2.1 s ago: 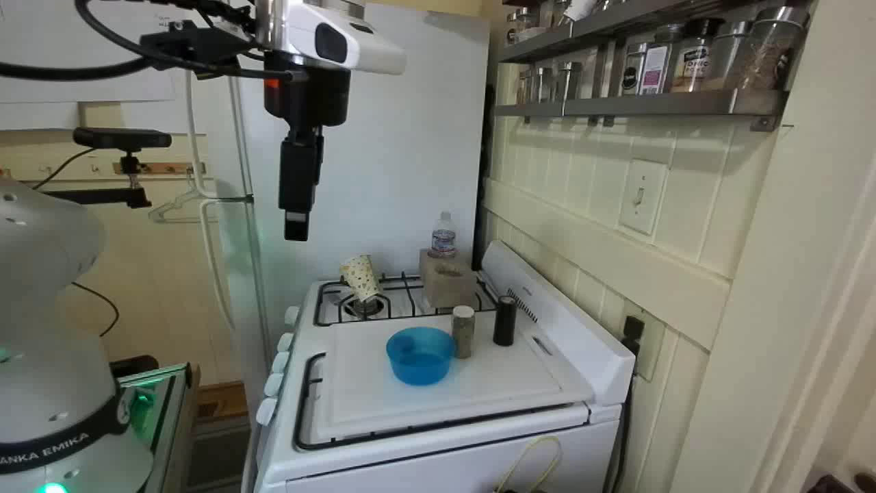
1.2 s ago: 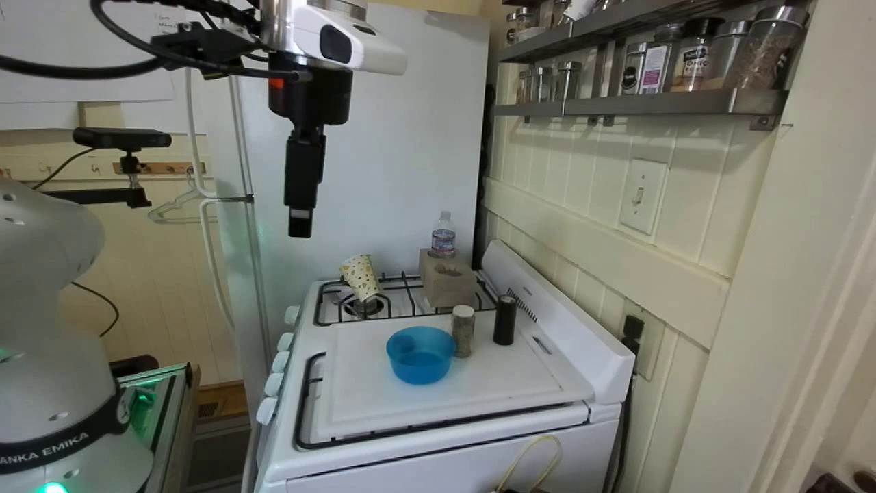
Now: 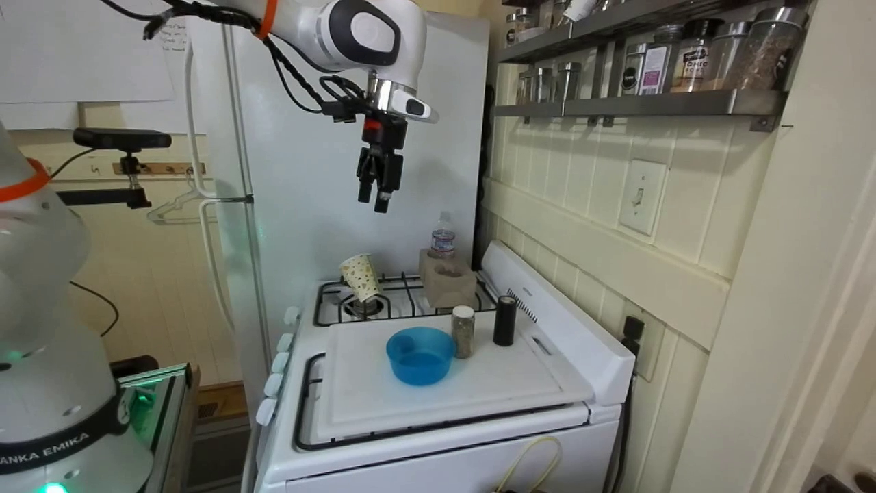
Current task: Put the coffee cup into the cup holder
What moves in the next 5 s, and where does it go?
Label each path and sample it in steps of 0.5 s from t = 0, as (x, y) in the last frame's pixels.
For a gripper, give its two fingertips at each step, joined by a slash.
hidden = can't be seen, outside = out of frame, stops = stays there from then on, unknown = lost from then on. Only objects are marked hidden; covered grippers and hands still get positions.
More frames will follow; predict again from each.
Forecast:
gripper: (381, 213)/(365, 204) (381, 212)/(365, 203) (381, 207)/(363, 207) (351, 202)/(332, 208) (354, 203)/(335, 208) (354, 205)/(335, 210) (369, 228)/(352, 233) (371, 236)/(353, 243) (387, 232)/(368, 241) (391, 242)/(371, 247) (383, 250)/(365, 253)

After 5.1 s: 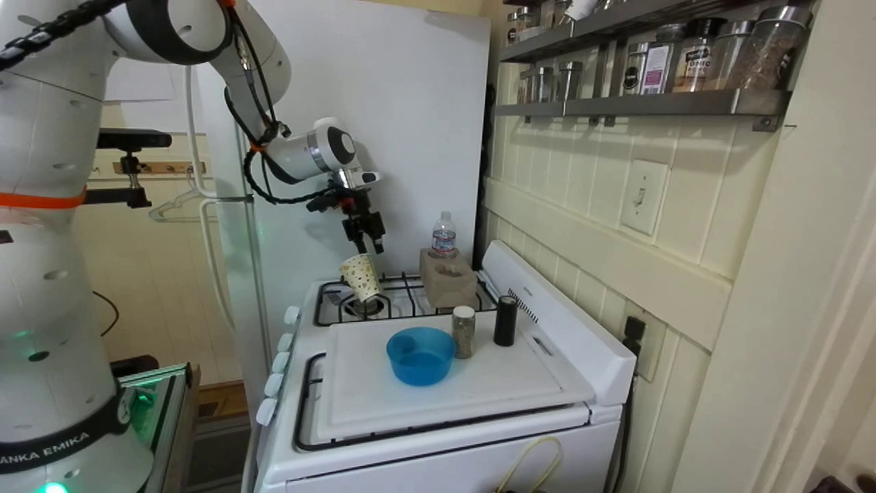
polka-dot paper coffee cup: (360, 277) (360, 277) (349, 264) (343, 247) (362, 233) (379, 224) (411, 201) (429, 202) (436, 223) (440, 232) (445, 232)
gripper: (382, 252)/(366, 254) (371, 261)/(366, 262) (355, 248)/(355, 248) (343, 231)/(343, 231) (357, 221)/(357, 221) (376, 211)/(376, 211) (414, 186)/(414, 186) (428, 195)/(428, 194) (431, 223)/(431, 223) (435, 226)/(435, 225) (442, 226)/(442, 225)

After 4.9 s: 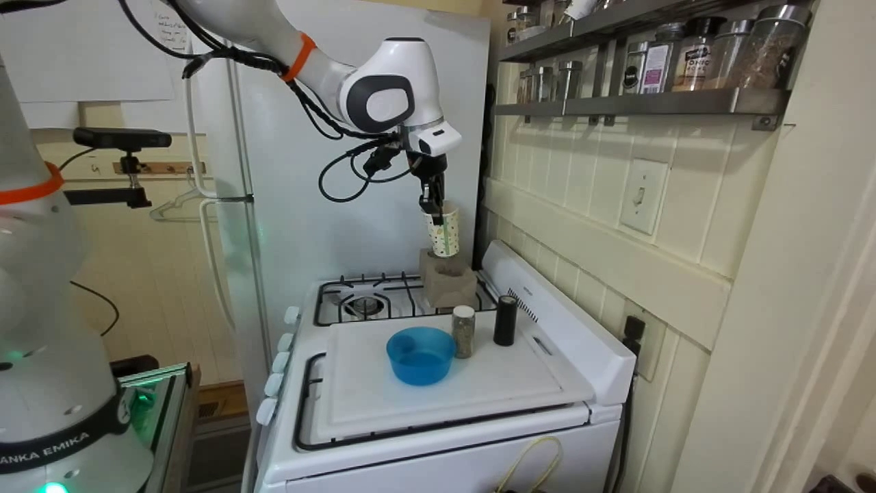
polka-dot paper coffee cup: (443, 230) (450, 237) (453, 242) (453, 246) (452, 250) (452, 252) (453, 254) (452, 260) stops
gripper: (439, 225)/(440, 224) (448, 232)/(449, 231) (452, 238)/(452, 237) (454, 246)/(454, 245) (452, 250)/(452, 249) (454, 247)/(454, 247) (452, 250)/(452, 249) (452, 263)/(452, 262) (452, 274)/(454, 271) (453, 251)/(457, 238) (430, 210)/(427, 198)

